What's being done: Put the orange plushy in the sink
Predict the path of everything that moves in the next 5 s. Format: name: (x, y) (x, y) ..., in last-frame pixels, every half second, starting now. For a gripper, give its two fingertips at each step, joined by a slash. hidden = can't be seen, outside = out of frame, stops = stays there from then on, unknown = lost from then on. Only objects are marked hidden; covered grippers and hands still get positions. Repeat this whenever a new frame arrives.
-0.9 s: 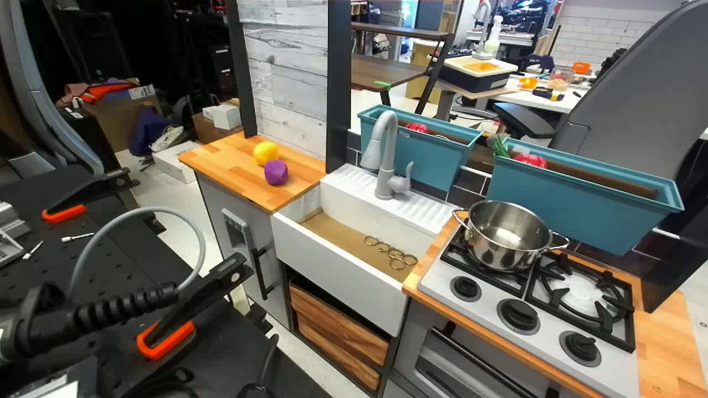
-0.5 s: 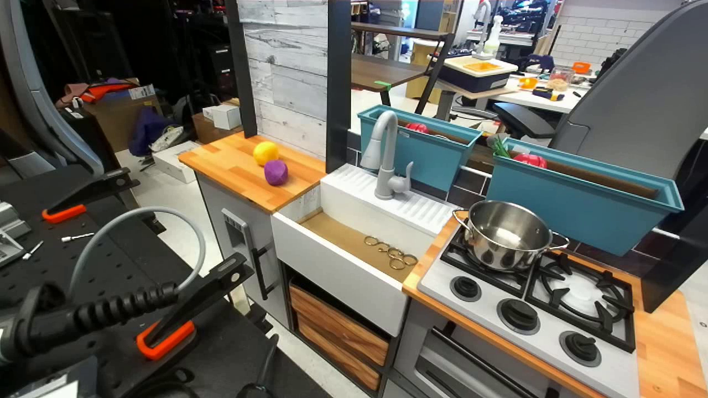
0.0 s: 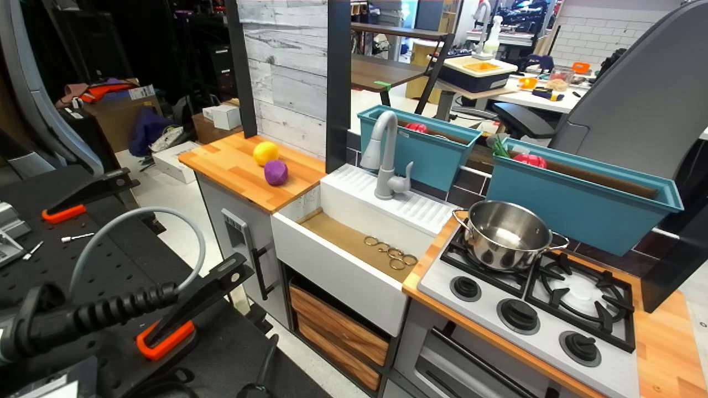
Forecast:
orange plush ball: (265, 154) (265, 154) (265, 154) (265, 154) (265, 154) (267, 153) (267, 154) (270, 153) (271, 140) (268, 120) (265, 100)
gripper: outside (198, 58)/(180, 57) (247, 93)/(232, 93) (256, 124)/(247, 117) (257, 143)/(251, 134) (263, 160)/(258, 152) (265, 152)/(259, 144) (269, 162)/(266, 159) (270, 146)/(268, 145) (261, 108)/(259, 107) (263, 103)/(261, 103)

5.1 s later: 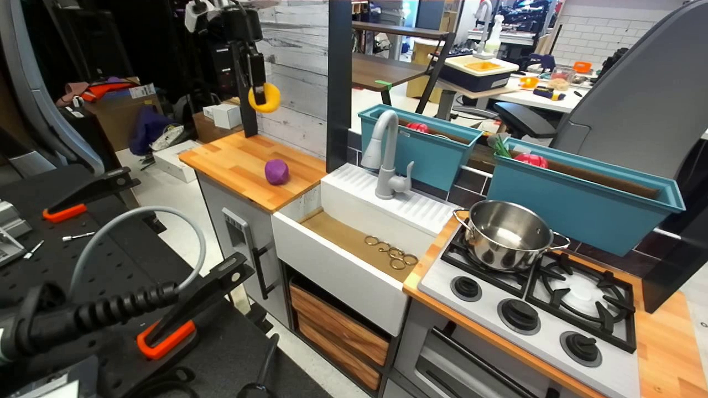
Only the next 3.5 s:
orange plush ball: (264, 97) (281, 143) (298, 189) (314, 219) (326, 215) (331, 223) (334, 230) (341, 222)
gripper: (262, 105)/(260, 105) (262, 144)/(261, 144) (282, 221)/(282, 218) (311, 228)/(312, 225) (325, 223)/(324, 220) (326, 232)/(325, 229) (326, 239)/(325, 234) (327, 206)/(322, 197)

